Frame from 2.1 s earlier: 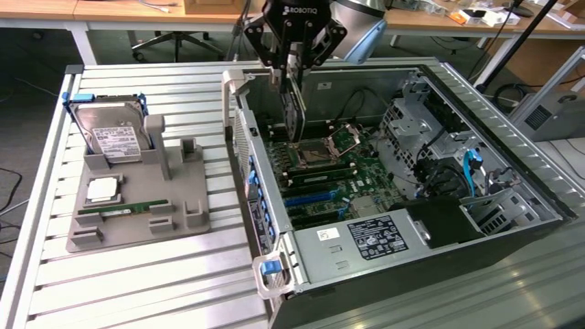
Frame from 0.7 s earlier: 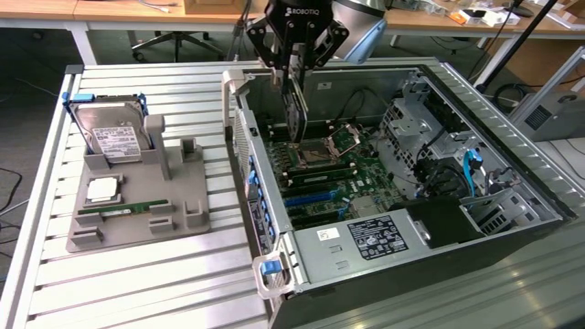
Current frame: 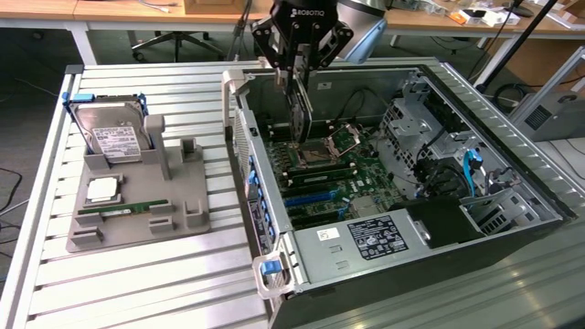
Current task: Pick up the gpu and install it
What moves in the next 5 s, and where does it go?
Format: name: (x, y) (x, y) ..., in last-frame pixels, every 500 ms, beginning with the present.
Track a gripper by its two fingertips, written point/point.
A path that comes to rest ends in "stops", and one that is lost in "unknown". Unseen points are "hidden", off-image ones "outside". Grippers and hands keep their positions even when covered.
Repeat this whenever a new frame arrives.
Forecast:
gripper: (300, 87)/(288, 88) (302, 88)/(291, 88) (303, 88)/(292, 88) (304, 88)/(293, 88) (305, 88)/(294, 89) (306, 89)/(295, 89) (307, 89)/(296, 89) stops

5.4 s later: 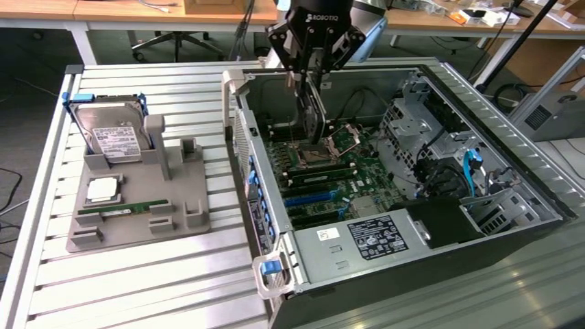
graphics card: (311, 106) (313, 107) (316, 107) (318, 108) (320, 108) (322, 108) (323, 109) (325, 109) stops
gripper: (312, 90)/(302, 90) (315, 90)/(304, 90) (318, 90)/(307, 91) (319, 91)/(309, 91) (321, 91)/(311, 92) (323, 92)/(313, 92) (325, 92)/(315, 93) (327, 93)/(316, 93) stops

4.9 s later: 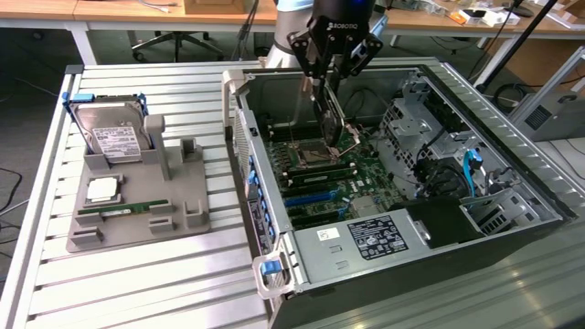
graphics card: (328, 110) (330, 110) (331, 111) (332, 111) (336, 111) (338, 112) (340, 113) (342, 113) (345, 114) stops
gripper: (330, 94)/(319, 94) (331, 94)/(320, 95) (332, 95)/(321, 95) (333, 95)/(323, 95) (336, 96)/(326, 96) (341, 97)/(331, 97) (344, 97)/(334, 98) (346, 98)/(336, 98) (348, 98)/(338, 99) stops

